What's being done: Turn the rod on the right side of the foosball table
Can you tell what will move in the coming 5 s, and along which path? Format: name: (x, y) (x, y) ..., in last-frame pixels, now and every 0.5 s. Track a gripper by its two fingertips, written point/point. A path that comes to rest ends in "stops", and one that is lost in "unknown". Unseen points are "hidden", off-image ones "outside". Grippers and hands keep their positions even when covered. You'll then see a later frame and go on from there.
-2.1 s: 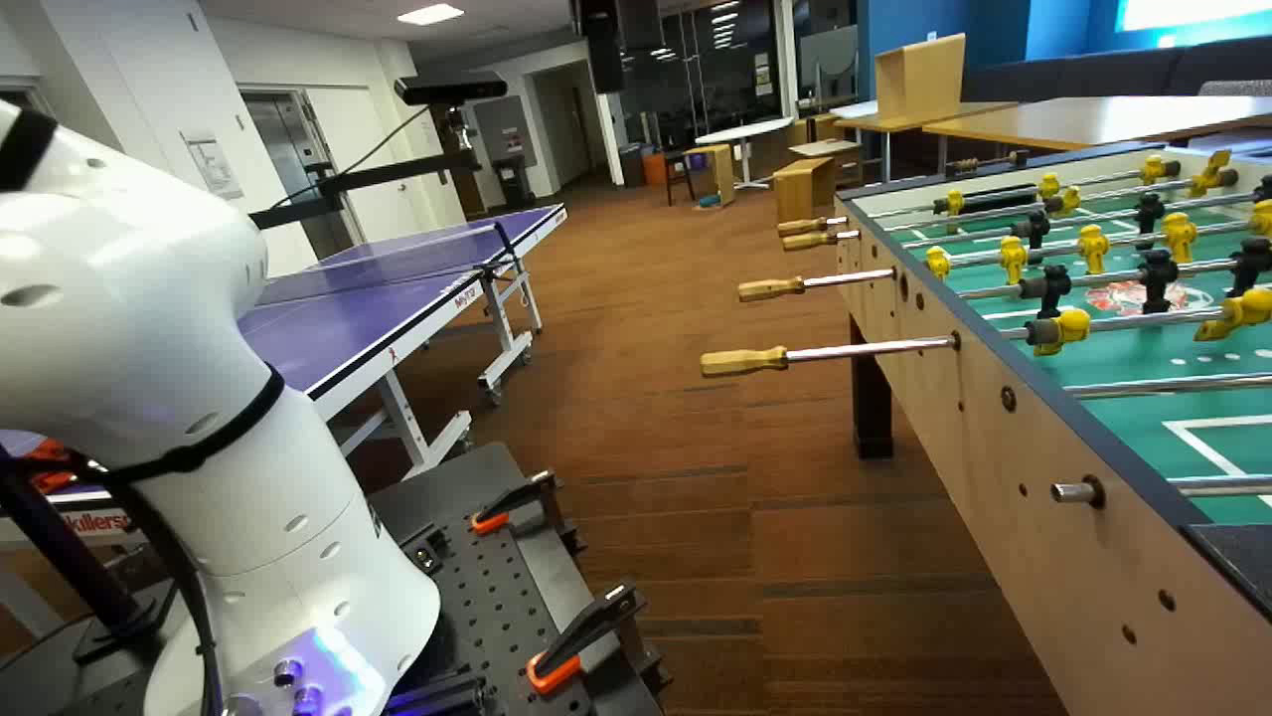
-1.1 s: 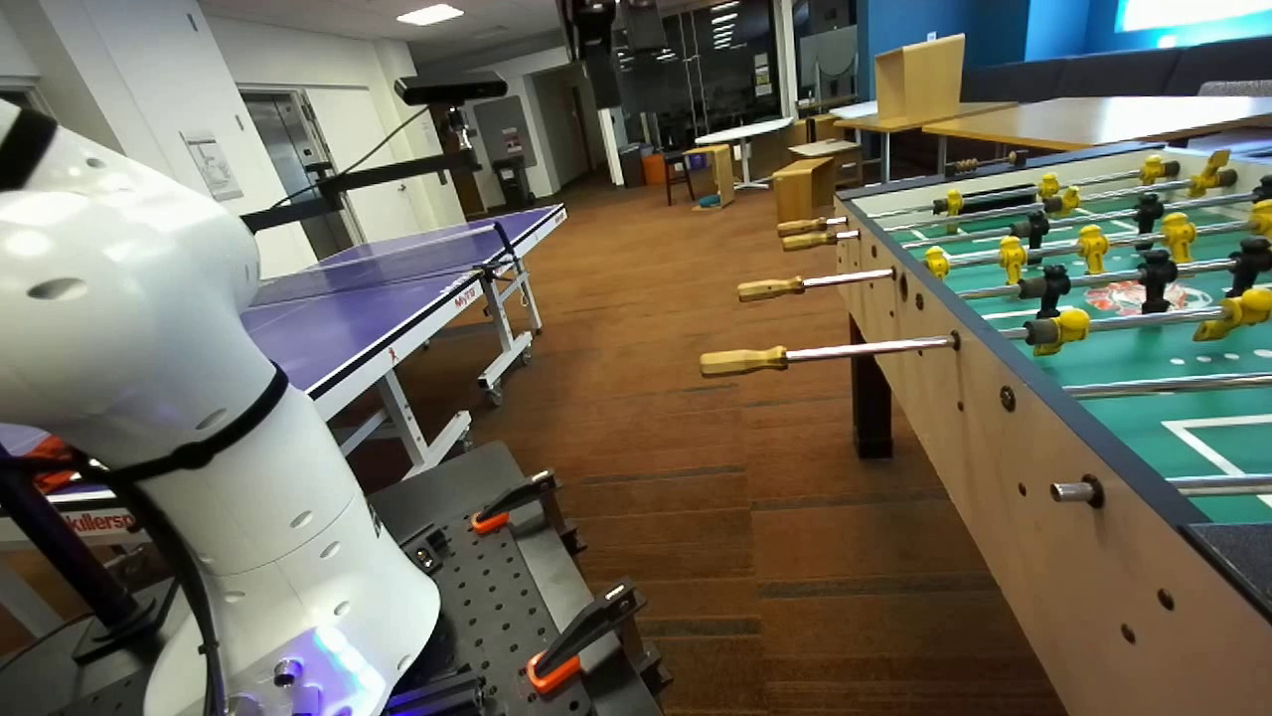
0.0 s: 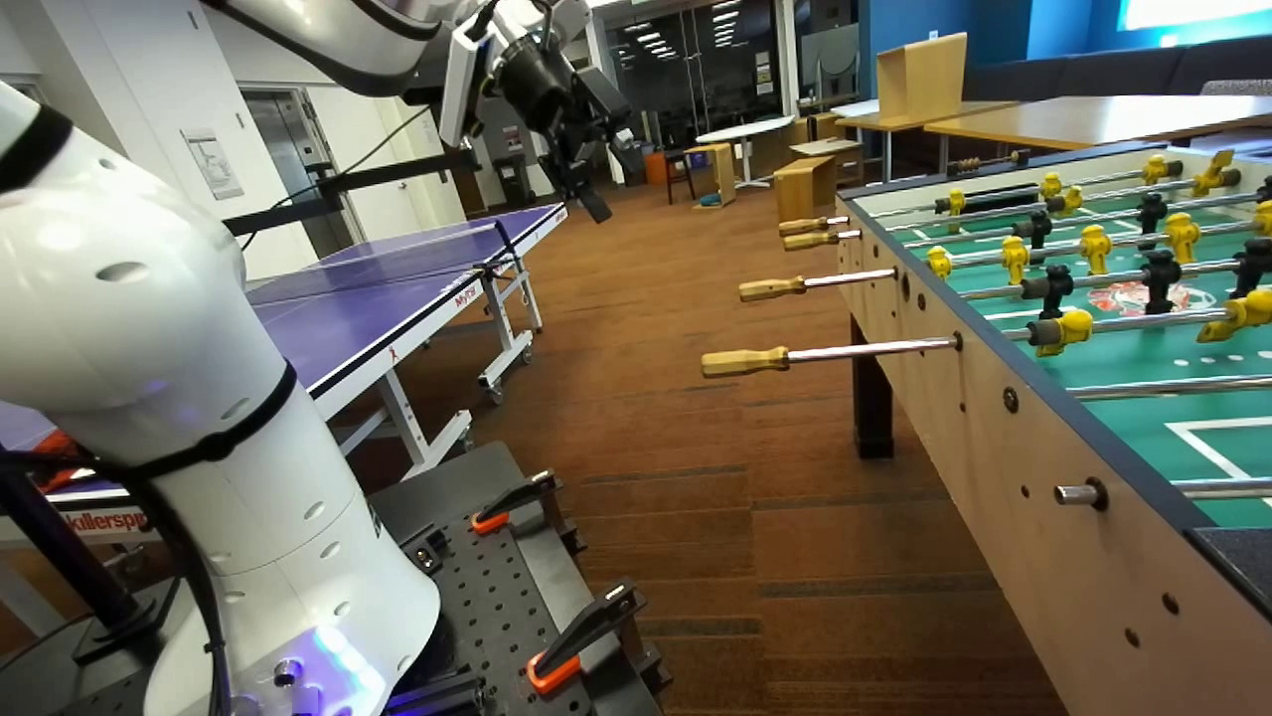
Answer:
gripper: (640, 173)/(607, 216) (622, 190)/(599, 235) (614, 229)/(598, 273) (621, 273)/(608, 319) (623, 311)/(608, 354) (629, 304)/(622, 355) (650, 326)/(649, 380) (672, 332)/(675, 381) (673, 334)/(675, 384) (681, 343)/(687, 394) (690, 350)/(697, 402)

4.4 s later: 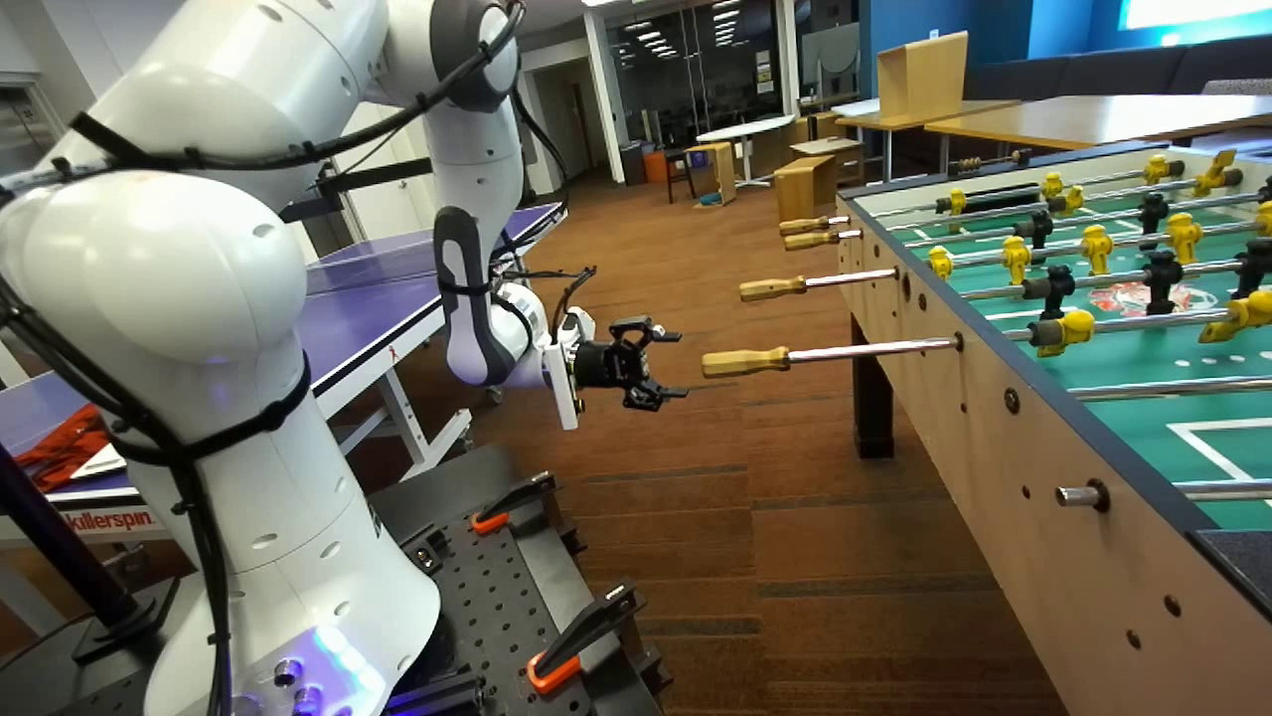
gripper: (679, 341)/(684, 392) (688, 350)/(695, 401) (703, 346)/(711, 398) (713, 341)/(721, 390) (722, 355)/(725, 378) (722, 354)/(725, 378) (723, 354)/(725, 379) (725, 356)/(725, 378) stops

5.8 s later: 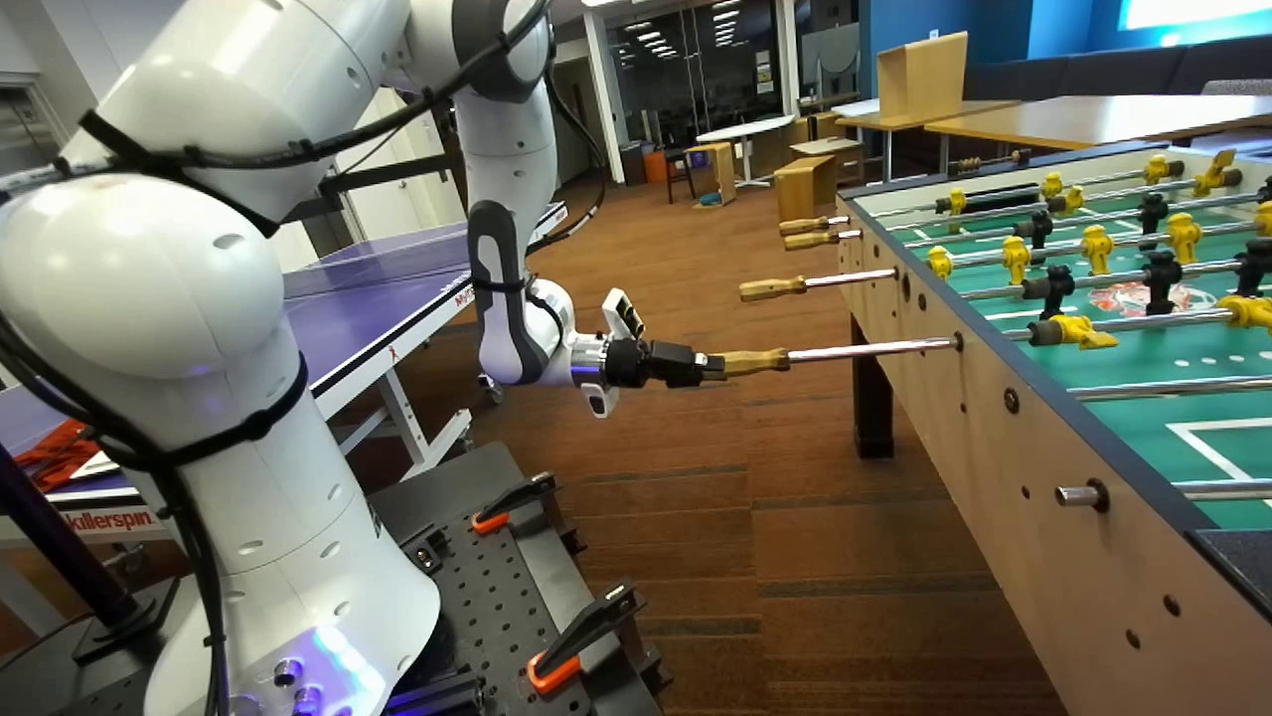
gripper: (725, 375)/(722, 366) (724, 379)/(722, 362) (724, 380)/(724, 358) (725, 381)/(724, 357) (724, 380)/(724, 355) (724, 378)/(724, 353) (724, 379)/(724, 355) (723, 377)/(722, 354) (722, 453)/(727, 414) (681, 440)/(697, 385) (677, 329)/(697, 274)

